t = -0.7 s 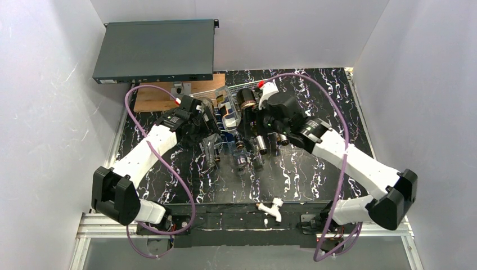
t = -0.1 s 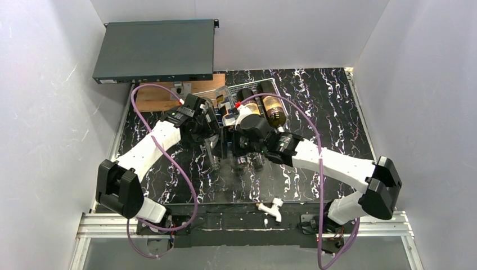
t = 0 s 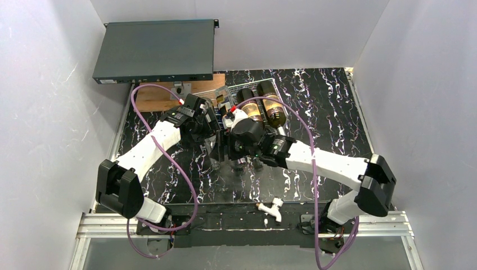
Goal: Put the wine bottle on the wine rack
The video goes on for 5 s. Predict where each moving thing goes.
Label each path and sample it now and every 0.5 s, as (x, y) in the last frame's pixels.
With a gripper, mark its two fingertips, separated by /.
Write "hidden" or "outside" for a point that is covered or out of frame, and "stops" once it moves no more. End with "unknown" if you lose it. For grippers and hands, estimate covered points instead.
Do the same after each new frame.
clear glass wine bottle: (210, 131) (210, 130) (209, 130) (208, 125) (208, 121) stops
robot's left gripper: (205, 139)/(221, 133) (205, 140)/(220, 134) (204, 140)/(220, 134) (196, 133)/(216, 127) (191, 128)/(212, 123) (168, 124)/(192, 118) (163, 128)/(186, 121) (158, 127)/(181, 123) (136, 117)/(160, 119) (127, 111)/(154, 116) (126, 107)/(153, 113)
robot's right gripper: (210, 155)/(225, 151) (207, 157)/(217, 155) (208, 158)/(216, 156) (206, 154)/(214, 153) (210, 148)/(217, 148) (206, 147)/(214, 146) (201, 141)/(216, 138) (205, 133)/(225, 126) (264, 96)/(292, 90) (299, 91)/(330, 89) (304, 90)/(336, 89)

